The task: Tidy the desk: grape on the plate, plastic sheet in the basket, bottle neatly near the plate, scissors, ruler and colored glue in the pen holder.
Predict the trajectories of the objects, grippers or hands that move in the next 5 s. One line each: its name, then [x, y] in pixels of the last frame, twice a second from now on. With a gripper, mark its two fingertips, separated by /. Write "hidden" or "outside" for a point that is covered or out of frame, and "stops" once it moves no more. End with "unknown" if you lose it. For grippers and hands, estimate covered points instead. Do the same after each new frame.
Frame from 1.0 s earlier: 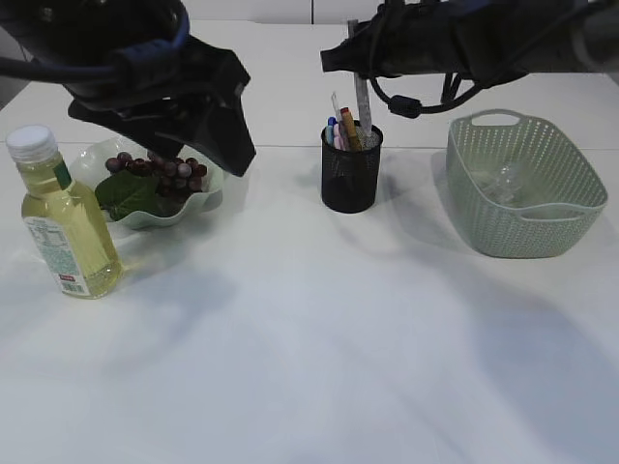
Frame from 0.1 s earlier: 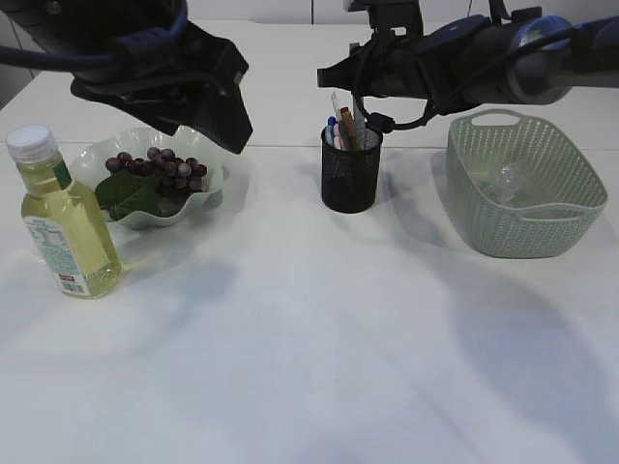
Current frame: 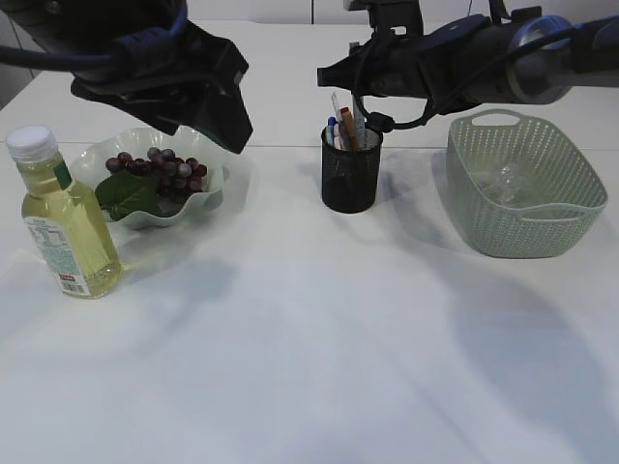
silver glitter glue tube: [359, 102] [357, 115] [354, 154] stops
robot's left gripper: [183, 126]/[239, 141] [182, 128]/[238, 143] [180, 131]/[235, 146] [180, 131]/[235, 146] [178, 127]/[232, 141] [57, 121]/[120, 139] outside outside stops
robot's right gripper: [350, 73]/[360, 71] [347, 73]/[363, 72] [327, 64]/[348, 63] [344, 73]/[360, 76] [490, 133]/[517, 130] [574, 53]/[607, 49] outside outside outside stops

